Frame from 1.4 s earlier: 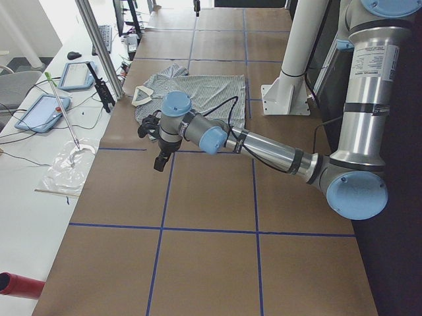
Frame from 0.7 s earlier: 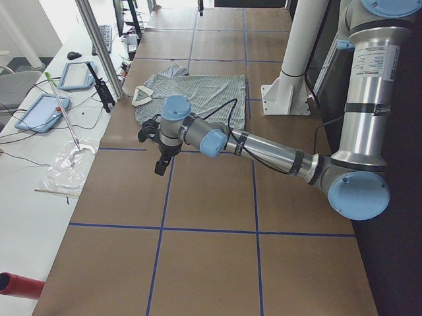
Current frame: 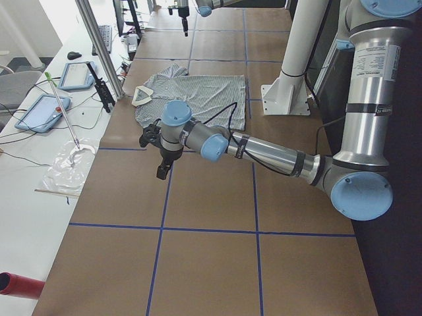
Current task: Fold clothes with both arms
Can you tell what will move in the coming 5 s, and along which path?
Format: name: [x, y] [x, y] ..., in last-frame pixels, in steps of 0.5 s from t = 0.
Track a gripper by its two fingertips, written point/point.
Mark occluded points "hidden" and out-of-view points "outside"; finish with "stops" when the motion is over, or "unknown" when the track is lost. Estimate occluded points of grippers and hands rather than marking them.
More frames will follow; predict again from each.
robot's left gripper: [163, 178]/[174, 160] [164, 176]/[174, 158] [164, 172]/[175, 154] [164, 170]/[175, 153] [164, 170]/[175, 153] [164, 168]/[176, 151] [167, 167]/[179, 150] [169, 165]/[181, 148] [173, 157]/[184, 140] [162, 134]/[170, 118] [152, 134]/[156, 121]
robot's right gripper: [187, 39]/[186, 35] [172, 51]/[175, 46] [170, 64]/[175, 59] [172, 67]/[177, 63] [174, 68]/[176, 65] [174, 66]/[174, 66] [170, 72]/[170, 72] [163, 81]/[164, 81] [157, 81]/[159, 80] [147, 62]/[155, 59] [156, 47]/[163, 45]

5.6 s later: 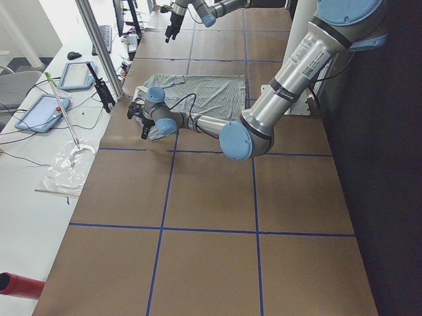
robot's left gripper: [145, 139]/[148, 129] [145, 142]/[148, 133] [147, 141]/[150, 134] [150, 142]/[152, 136] [151, 142]/[153, 137] [155, 126]/[155, 126] [158, 107]/[158, 107] [155, 108]/[155, 108] [159, 106]/[160, 101] [175, 104]/[177, 93] [183, 108]/[185, 97]
robot's right gripper: [168, 44]/[174, 42] [168, 47]/[174, 44] [168, 47]/[174, 44] [168, 48]/[174, 45] [168, 48]/[174, 45] [168, 48]/[174, 45] [168, 49]/[174, 46] [169, 51]/[174, 47] [172, 57]/[178, 55] [194, 73]/[200, 72] [223, 79]/[230, 76]

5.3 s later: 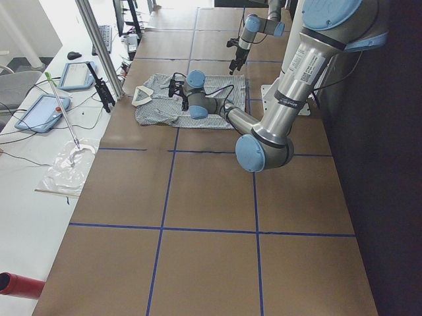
robot's left gripper: [183, 108]/[185, 97] [183, 109]/[185, 97] [183, 109]/[185, 97] [183, 110]/[185, 97] [183, 109]/[185, 97] [194, 104]/[194, 91] [228, 113]/[225, 103] [242, 129]/[238, 121] [243, 132]/[239, 125] stops
robot's right gripper: [231, 76]/[238, 72] [239, 78]/[246, 74] [242, 81]/[248, 77] [242, 81]/[246, 78] [243, 79]/[244, 79] [244, 76]/[244, 76] stops

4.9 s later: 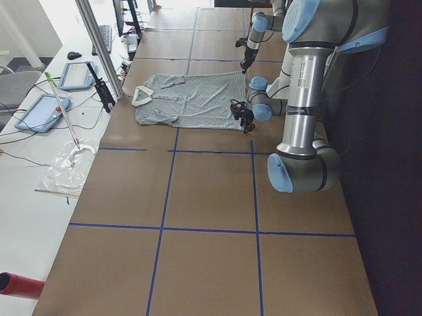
robot's left gripper: [245, 133]/[242, 126] [245, 132]/[243, 127] [245, 127]/[245, 126] [258, 112]/[258, 112] [263, 105]/[263, 105] [225, 103]/[225, 103] [191, 109]/[191, 109] [171, 117]/[171, 117] [165, 119]/[165, 119] [163, 122]/[163, 121] [166, 116]/[166, 113]
robot's right gripper: [244, 75]/[244, 74] [244, 75]/[244, 74] [244, 74]/[244, 74] [252, 69]/[252, 69] [253, 62]/[253, 62] [223, 65]/[223, 65] [191, 68]/[191, 68] [173, 67]/[174, 67] [169, 72]/[170, 72] [168, 74]/[171, 72] [176, 72]/[180, 69]

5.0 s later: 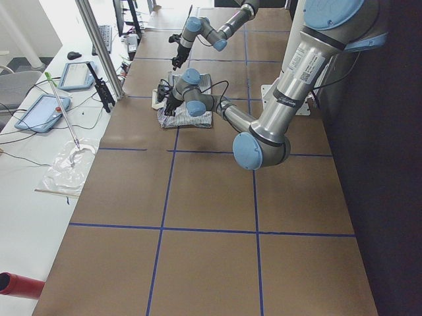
striped polo shirt: [184, 101] [184, 101] [184, 101] [185, 100] [196, 96] [207, 92] [224, 87] [228, 87] stops
robot's left gripper: [166, 116]/[166, 113] [167, 118]/[167, 114] [167, 120]/[167, 117] [166, 121]/[166, 118] [166, 121]/[166, 118] [166, 120]/[166, 117] [167, 111]/[167, 109] [184, 104]/[184, 95] [210, 110]/[208, 95] [226, 117]/[223, 106] [231, 120]/[227, 110]
robot's right gripper: [176, 72]/[180, 69] [193, 72]/[199, 70] [203, 75]/[209, 73] [206, 77]/[212, 75] [210, 76]/[210, 76] [234, 67]/[234, 67] [265, 66]/[265, 65] [256, 66]/[260, 63] [216, 55]/[224, 55] [207, 54]/[215, 53] [207, 55]/[216, 54]

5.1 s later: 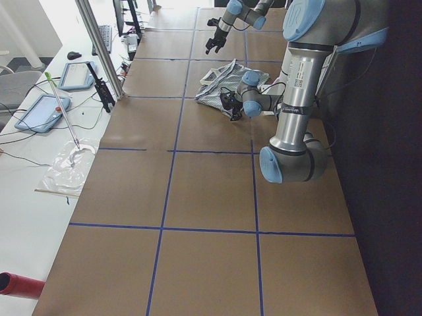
striped polo shirt: [231, 88] [231, 88] [231, 88] [230, 89] [218, 96] [205, 104] [199, 107] [194, 110] stops
robot's left gripper: [231, 121]/[228, 111] [232, 121]/[229, 113] [231, 118]/[230, 115] [230, 115]/[230, 115] [204, 118]/[204, 118] [159, 115]/[159, 115] [144, 117]/[144, 116] [155, 112]/[156, 103] [159, 111]/[160, 101] stops
robot's right gripper: [207, 55]/[216, 54] [207, 56]/[216, 55] [207, 56]/[216, 55] [208, 56]/[216, 55] [208, 56]/[217, 56] [208, 56]/[216, 55] [206, 57]/[214, 57] [209, 74]/[216, 72] [220, 92]/[222, 84] [228, 98]/[228, 88] [231, 97]/[230, 87]

